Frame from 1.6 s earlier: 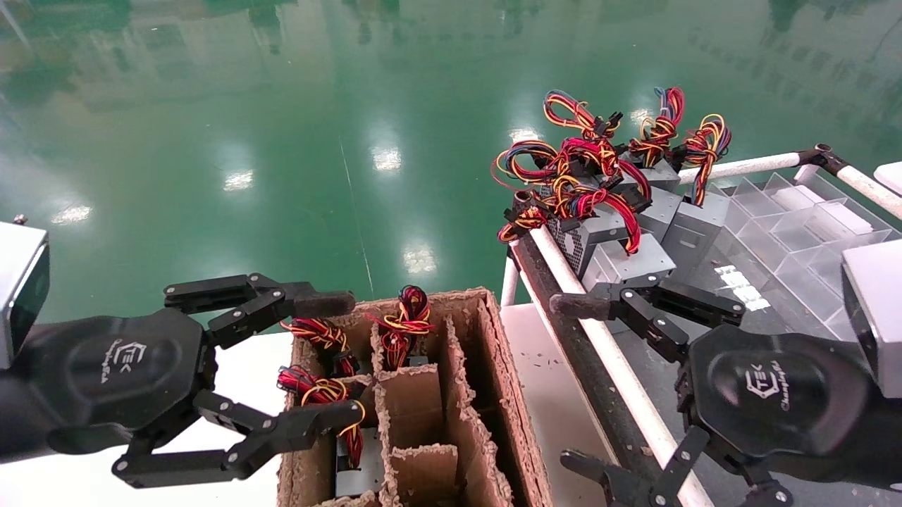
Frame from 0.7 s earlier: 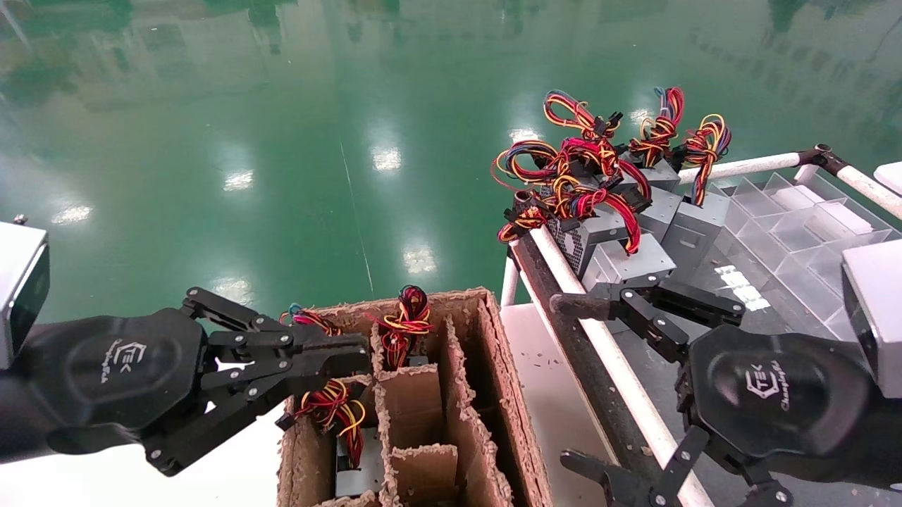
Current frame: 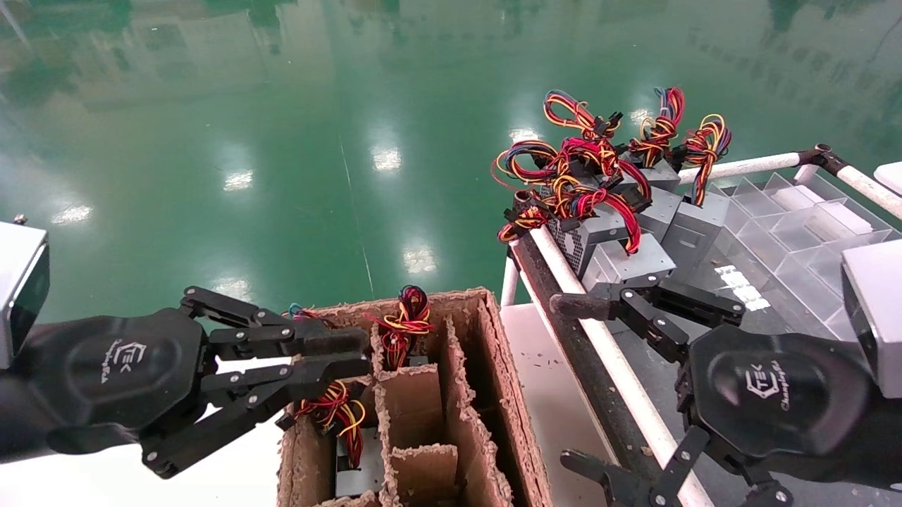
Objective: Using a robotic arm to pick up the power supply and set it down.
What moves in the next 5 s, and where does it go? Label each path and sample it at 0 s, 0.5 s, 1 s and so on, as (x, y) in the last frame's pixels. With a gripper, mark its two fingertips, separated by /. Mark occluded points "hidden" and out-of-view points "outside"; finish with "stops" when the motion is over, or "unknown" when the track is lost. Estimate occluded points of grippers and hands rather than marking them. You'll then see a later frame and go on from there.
robot's left gripper: (369, 358)/(369, 345) (366, 379)/(365, 326) (352, 414)/(352, 300) (340, 434)/(342, 289) stops
robot's right gripper: (544, 457)/(552, 332) (535, 389)/(551, 302) (492, 346)/(510, 279) (482, 341)/(501, 276) (444, 305)/(466, 250) (414, 269)/(444, 224) (396, 294)/(428, 250) (404, 315)/(435, 272) (410, 309)/(439, 270) (408, 303)/(430, 274) (403, 301)/(412, 289)

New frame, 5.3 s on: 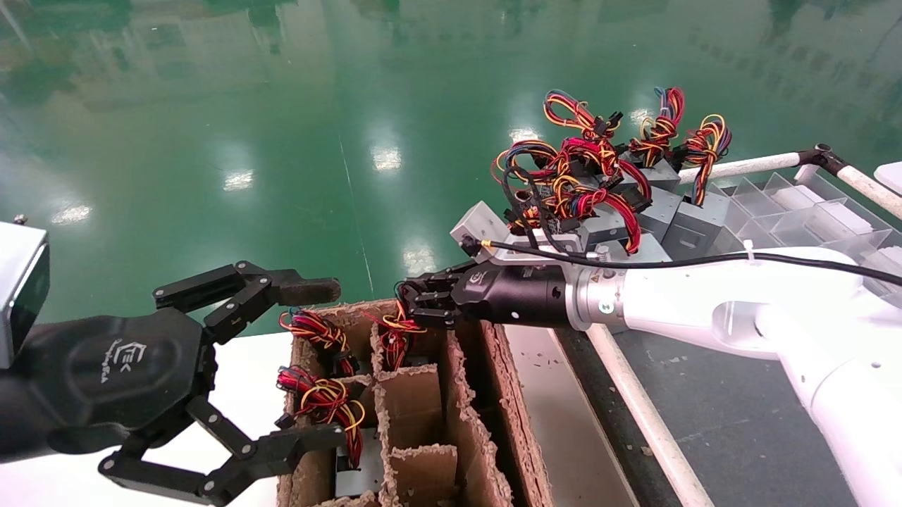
grey power supply with cable bundle: (407, 355) (407, 355) (403, 351) (430, 313) (456, 276) (521, 234) (649, 236) (722, 275) (732, 301) (752, 314) (718, 290)
robot's right gripper: (402, 301)/(405, 296) (397, 300)/(399, 298) (381, 284)/(383, 282) (372, 235)/(374, 232) (409, 135)/(411, 132) (530, 31)/(532, 27) outside (829, 63)/(832, 60) (838, 132)/(840, 129) (819, 156)/(821, 154) (783, 147)/(786, 145)

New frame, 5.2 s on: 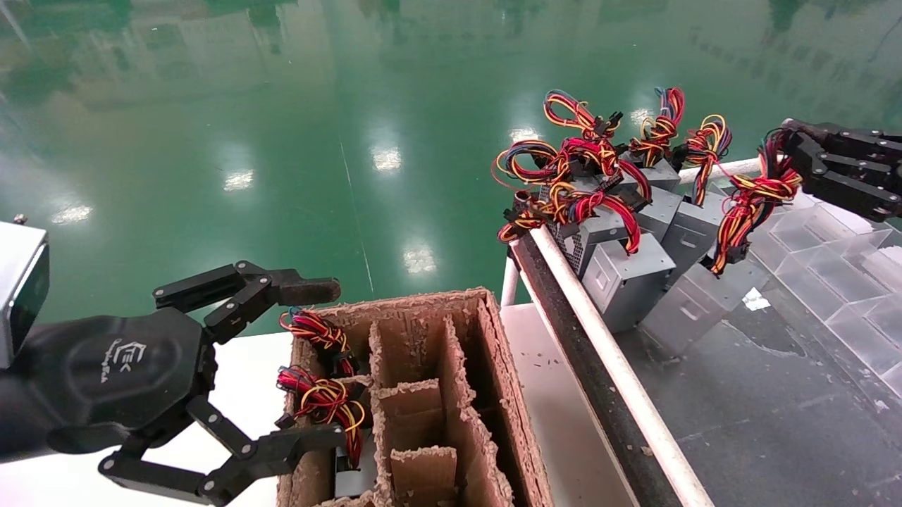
grey power supply with cable bundle: (705, 280) (699, 275) (698, 251) (684, 256) (681, 259) (681, 261) (693, 296) (693, 309) (681, 294) (678, 296) (679, 302)
robot's right gripper: (775, 142)/(777, 140) (752, 124)/(754, 123) (741, 112)/(744, 111) (705, 118)/(707, 117) (696, 128)/(699, 126) (700, 160)/(713, 149) (703, 170)/(732, 142) (709, 165)/(750, 128) (715, 153)/(762, 116) (702, 177)/(744, 146) (697, 182)/(734, 151)

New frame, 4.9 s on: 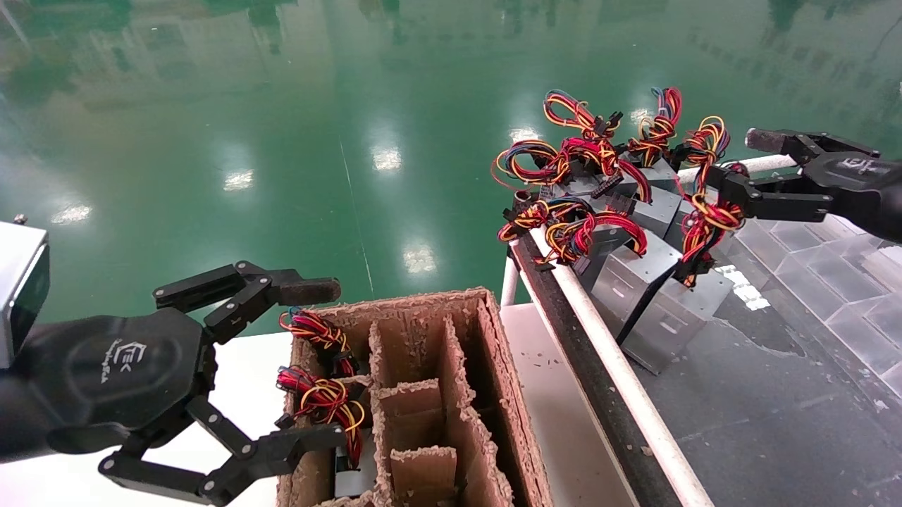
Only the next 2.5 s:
grey power supply with cable bundle: (678, 297) (682, 321) (684, 325) (687, 328) (692, 333) (697, 337)
robot's right gripper: (698, 179)/(736, 149) (696, 213)/(729, 181) (699, 233)/(729, 201) (708, 243)/(735, 209) (726, 287)/(750, 251) (761, 306)/(784, 267)

